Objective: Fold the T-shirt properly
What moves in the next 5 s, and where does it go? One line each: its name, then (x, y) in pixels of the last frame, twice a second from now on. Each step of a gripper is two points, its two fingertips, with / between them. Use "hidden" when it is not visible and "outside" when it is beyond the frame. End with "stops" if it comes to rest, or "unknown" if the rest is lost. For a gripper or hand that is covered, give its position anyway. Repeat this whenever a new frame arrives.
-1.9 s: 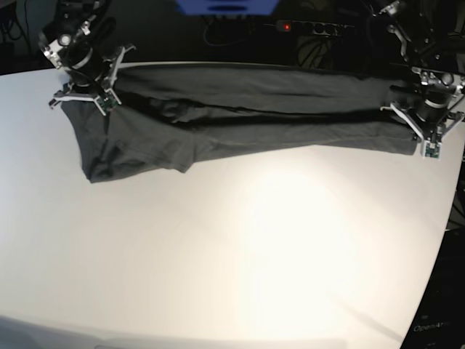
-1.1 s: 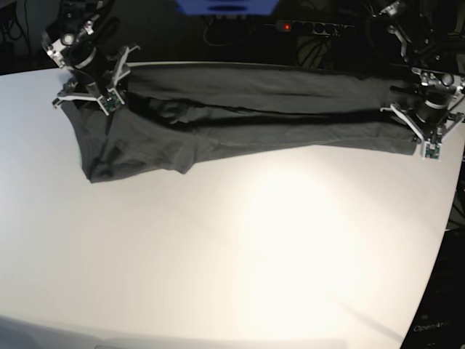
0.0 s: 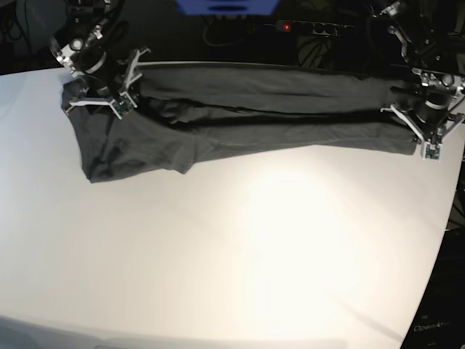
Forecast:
dark grey T-shirt: (222, 115) (222, 114) (221, 113) (221, 112) (220, 112) (220, 111) (220, 111) (220, 109) stops
robot's left gripper: (419, 140)/(416, 140) (419, 140)/(417, 140) (422, 142)/(419, 142) (421, 143)/(418, 143) (416, 143)/(413, 143) (415, 146)/(413, 146) (412, 142)/(409, 142) (408, 139)/(405, 138) (406, 138)/(404, 138) (403, 135)/(401, 135) (405, 135)/(402, 134)
robot's right gripper: (136, 101)/(118, 113) (123, 112)/(122, 113) (116, 106)/(115, 106) (120, 102)/(119, 103) (122, 96)/(122, 97) (116, 113)/(115, 114) (101, 111)/(100, 112) (90, 103)/(89, 104) (101, 78)/(100, 79) (106, 71)/(105, 72) (113, 64)/(111, 64)

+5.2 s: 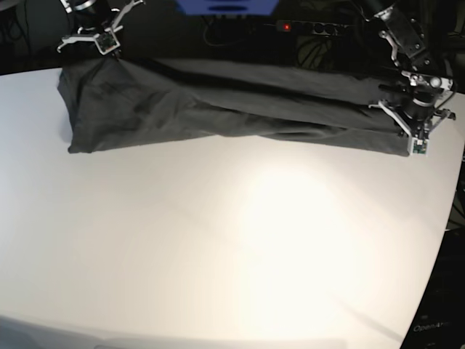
dark grey T-shirt: (218, 105) (218, 105) (220, 104) (222, 101) (221, 101) (218, 101) (216, 99) (214, 98) (213, 97) (213, 100) (213, 102)
robot's left gripper: (405, 134)/(402, 134) (411, 126)/(408, 126) (418, 123)/(416, 122) (427, 116)/(418, 115) (430, 117)/(415, 116) (433, 121)/(409, 119) (434, 124)/(399, 121) (426, 121)/(400, 120) (399, 124)/(397, 123) (383, 134)/(381, 134) (383, 134)/(381, 134)
robot's right gripper: (115, 59)/(114, 60) (116, 64)/(115, 64) (117, 66)/(116, 67) (117, 67)/(116, 67) (114, 66)/(112, 67) (116, 61)/(103, 66) (104, 53)/(91, 59) (88, 53)/(85, 54) (82, 53)/(81, 53) (59, 54)/(58, 55) (44, 105)/(44, 105)

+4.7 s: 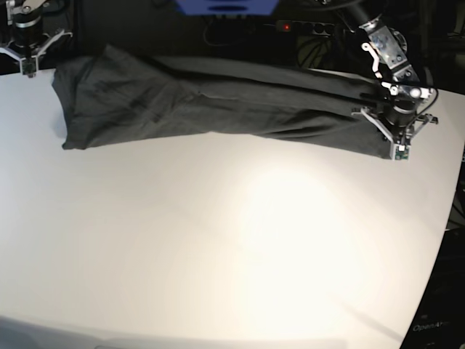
dark grey T-shirt: (213, 102) (213, 102) (214, 103) (212, 123) (207, 144) stops
robot's left gripper: (383, 135)/(381, 134) (383, 134)/(381, 133) (383, 133)/(382, 133) (381, 142)/(379, 141) (370, 161)/(368, 161) (370, 160)/(368, 160) (380, 152)/(378, 152) (407, 158)/(404, 158) (421, 150)/(407, 149) (414, 145)/(388, 143) (425, 153)/(398, 152)
robot's right gripper: (29, 75)/(28, 76) (60, 118)/(60, 118) (79, 110)/(79, 110) (71, 138)/(71, 138) (67, 154)/(66, 154) stops

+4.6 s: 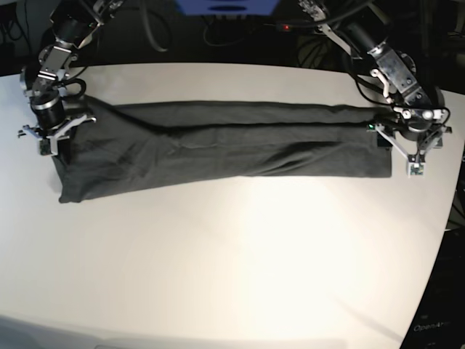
dark grey T-shirt: (208, 144) (208, 144) (208, 144) (208, 144) (208, 145) (207, 145) (204, 144) (202, 144) (196, 145) (185, 147) (171, 147)
robot's left gripper: (413, 146)/(386, 145) (427, 149)/(399, 147) (437, 148)/(412, 149) (415, 145)/(391, 143) (401, 151)/(379, 151) (384, 156)/(363, 156) (375, 160)/(358, 160) (364, 152)/(361, 152) (345, 165)/(343, 165) (304, 192)/(302, 191) (256, 193)/(255, 192)

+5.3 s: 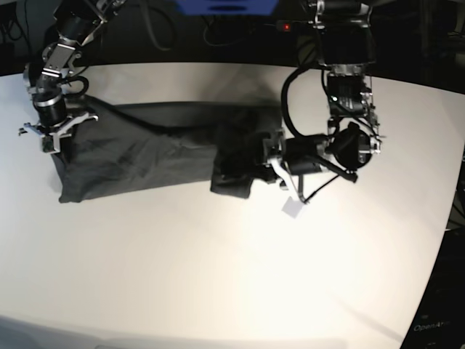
robot's left gripper: (229, 171)/(227, 171) (209, 173)/(206, 173) (198, 143)/(195, 144) (202, 176)/(199, 177) (207, 177)/(203, 178) (188, 171)/(184, 171) (189, 174)/(186, 175) (206, 164)/(186, 166) (178, 181)/(157, 183) (194, 153)/(187, 154) (241, 160)/(239, 160)

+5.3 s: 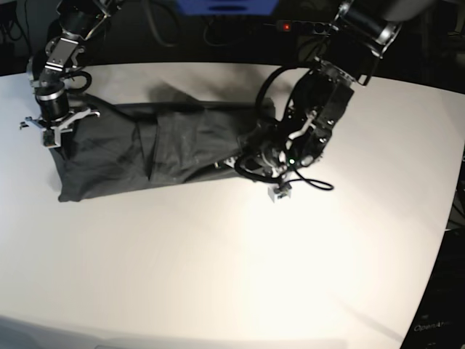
dark grey T-shirt: (161, 145) (162, 150) (168, 152) (168, 152) (169, 152) (170, 152) stops
robot's left gripper: (250, 156)/(248, 157) (256, 164)/(255, 164) (266, 168)/(265, 168) (267, 166)/(266, 166) (268, 166)/(266, 166) (272, 166)/(270, 166) stops
robot's right gripper: (73, 148)/(73, 148) (66, 146)/(65, 147) (48, 151)/(48, 151) (34, 172)/(34, 173) (59, 184)/(59, 184) (63, 161)/(55, 162) (75, 158)/(50, 159) (86, 158)/(62, 158) (86, 156)/(62, 156) (100, 158)/(76, 158) (98, 156)/(92, 156)

